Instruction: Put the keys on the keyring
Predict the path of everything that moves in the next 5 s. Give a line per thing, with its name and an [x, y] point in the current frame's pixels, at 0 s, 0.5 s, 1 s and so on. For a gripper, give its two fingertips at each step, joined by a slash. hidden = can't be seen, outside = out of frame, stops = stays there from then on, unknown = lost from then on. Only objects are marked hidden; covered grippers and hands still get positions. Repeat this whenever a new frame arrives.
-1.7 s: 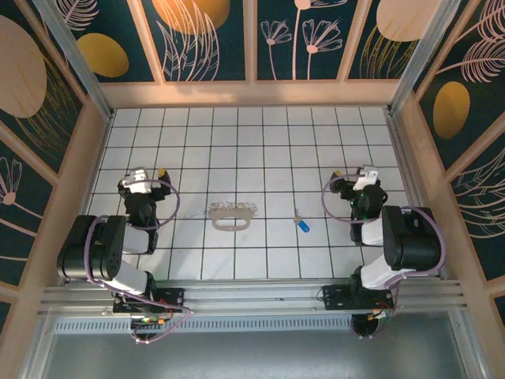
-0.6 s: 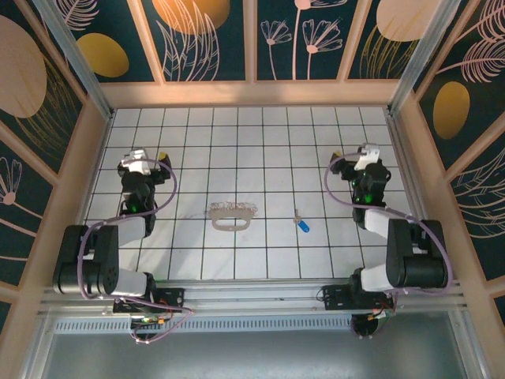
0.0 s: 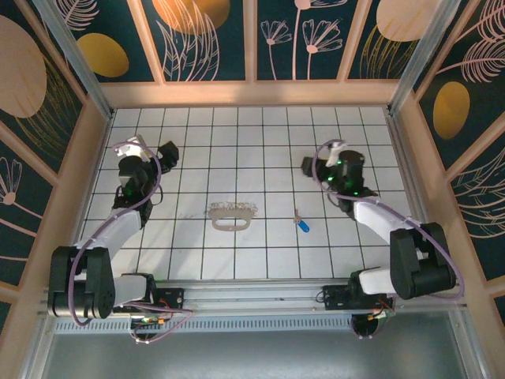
metal key holder with rings: [231, 216] [231, 216] [231, 216] [231, 216] [231, 216] [231, 215] [231, 212] [237, 200] [240, 188] [258, 189] [250, 190]
robot's left gripper: [148, 152]/[170, 143] [179, 169]/[198, 163] [184, 172]/[203, 167] [186, 173]/[205, 168] [187, 172]/[205, 167] [187, 172]/[206, 167] [188, 171]/[207, 166] [198, 164]/[212, 163] [217, 162]/[222, 164] [232, 163]/[234, 166] [242, 167]/[243, 170]
robot's right gripper: [306, 159]/[322, 160] [270, 201]/[279, 198] [259, 218]/[264, 215] [255, 215]/[260, 213] [254, 214]/[258, 212] [255, 213]/[256, 213] [254, 210]/[255, 210] [248, 185]/[249, 185] [250, 169]/[250, 169] [250, 172]/[250, 172] [251, 173]/[251, 173]

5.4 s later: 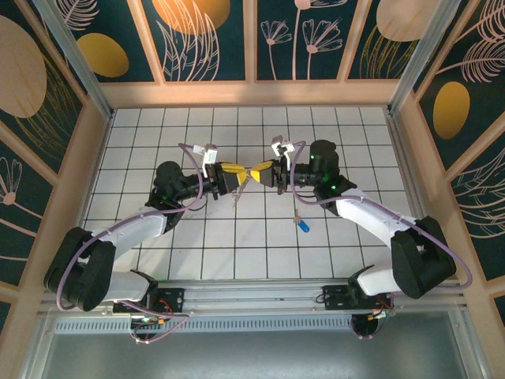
metal key holder with rings: [241, 188] [245, 191] [249, 192] [248, 192] [255, 192] [259, 193] [259, 195] [258, 196] [258, 196] [259, 196] [262, 195]
robot's left gripper: [244, 170]/[246, 174] [248, 171]/[249, 175] [250, 172]/[250, 173] [251, 175]/[251, 175] [252, 170]/[252, 170] [255, 170]/[255, 170] [259, 174]/[259, 174] stops
robot's right gripper: [252, 172]/[252, 172] [252, 171]/[252, 171] [252, 172]/[252, 172] [264, 165]/[269, 157] [276, 158]/[294, 149] [277, 165]/[289, 156] [274, 177]/[277, 170] [269, 180]/[271, 173] [263, 179]/[264, 175] stops

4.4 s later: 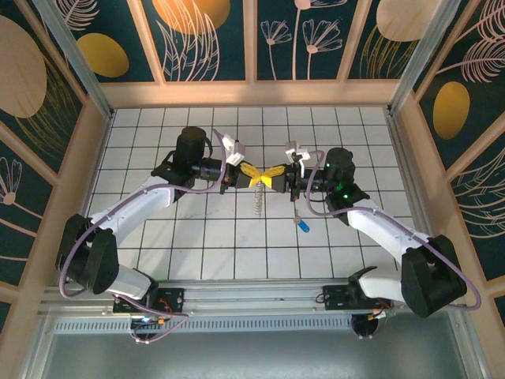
metal key holder with rings: [259, 196] [262, 195] [265, 194] [261, 193] [266, 178] [267, 166] [265, 156] [257, 159] [254, 161] stops
robot's left gripper: [261, 178]/[261, 178] [261, 177]/[261, 177] [261, 177]/[261, 177] [261, 174]/[261, 175] [257, 141]/[261, 147] [251, 134]/[256, 139] [244, 131]/[247, 137] [245, 131]/[246, 138] [247, 134]/[248, 142] [249, 135]/[250, 143] [254, 139]/[254, 144]
robot's right gripper: [263, 177]/[263, 177] [263, 180]/[263, 175] [263, 182]/[264, 177] [265, 177]/[265, 177] [273, 160]/[273, 160] [278, 147]/[278, 147] [272, 137]/[272, 137] [262, 137]/[262, 137] [257, 141]/[257, 141] stops

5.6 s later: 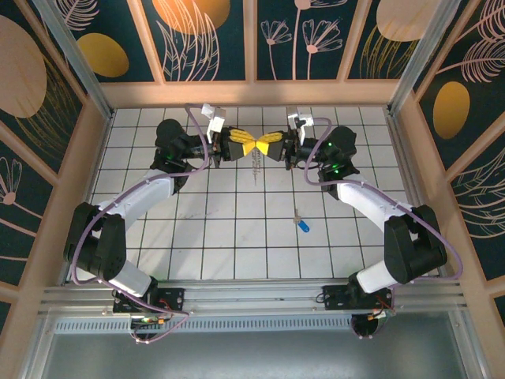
metal key holder with rings: [256, 162] [254, 164] [257, 162] [255, 166] [255, 167] [264, 165] [274, 163] [282, 162] [283, 164] stops
robot's left gripper: [255, 141]/[255, 144] [256, 143]/[255, 143] [257, 141]/[257, 141] [256, 145]/[256, 145] [254, 147]/[254, 147] [258, 140]/[258, 140] [277, 133]/[277, 133] [282, 140]/[282, 140] [287, 146]/[287, 146] stops
robot's right gripper: [258, 143]/[258, 143] [258, 143]/[258, 143] [281, 138]/[286, 128] [287, 139]/[303, 135] [285, 146]/[304, 147] [289, 145]/[309, 149] [304, 140]/[324, 146] [308, 138]/[320, 139] [302, 146]/[309, 140] [297, 150]/[301, 143] [292, 151]/[295, 145]

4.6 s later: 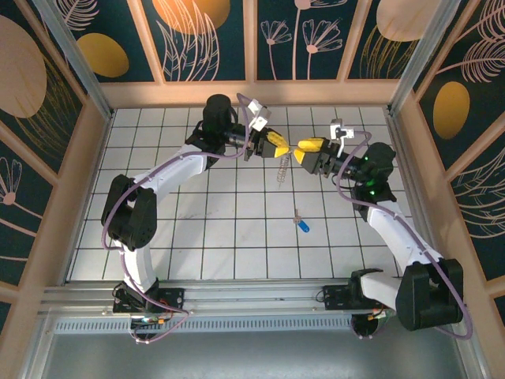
metal key holder with rings: [284, 167] [285, 166] [286, 166] [286, 166] [286, 157] [285, 149] [284, 142] [279, 142] [275, 143] stops
robot's left gripper: [288, 149]/[288, 149] [289, 146]/[289, 146] [289, 146]/[289, 146] [288, 141]/[288, 144] [270, 113]/[272, 120] [267, 110]/[268, 116] [270, 114]/[270, 120] [272, 113]/[271, 120] [274, 114]/[272, 121] stops
robot's right gripper: [296, 151]/[299, 144] [292, 151]/[294, 146] [291, 147]/[291, 146] [292, 144]/[292, 144] [296, 135]/[296, 135] [295, 123]/[295, 123] [290, 118]/[290, 118] [285, 120]/[285, 120] [281, 121]/[281, 121] stops

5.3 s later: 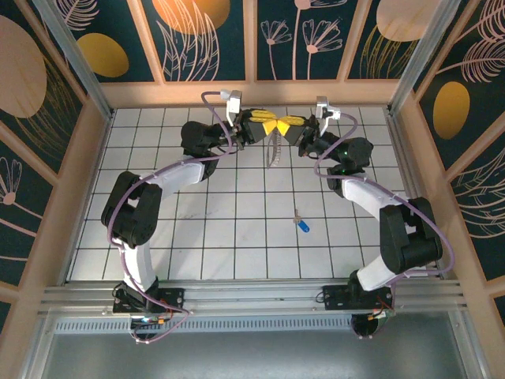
metal key holder with rings: [275, 144] [275, 144] [275, 144] [276, 148] [274, 153] [272, 158] [270, 163] [275, 165] stops
robot's left gripper: [276, 118]/[276, 123] [276, 118]/[276, 123] [277, 120]/[277, 122] [277, 124]/[277, 124] [269, 132]/[269, 132] [269, 136]/[269, 136] [270, 142]/[270, 142] [275, 143]/[275, 143] [281, 145]/[281, 145] stops
robot's right gripper: [279, 121]/[279, 121] [279, 122]/[279, 122] [282, 122]/[282, 122] [288, 125]/[291, 116] [306, 130]/[317, 126] [312, 147]/[325, 151] [309, 160]/[322, 164] [297, 147]/[305, 142] [290, 150]/[294, 142] [283, 147]/[284, 141] [282, 146]/[282, 145]

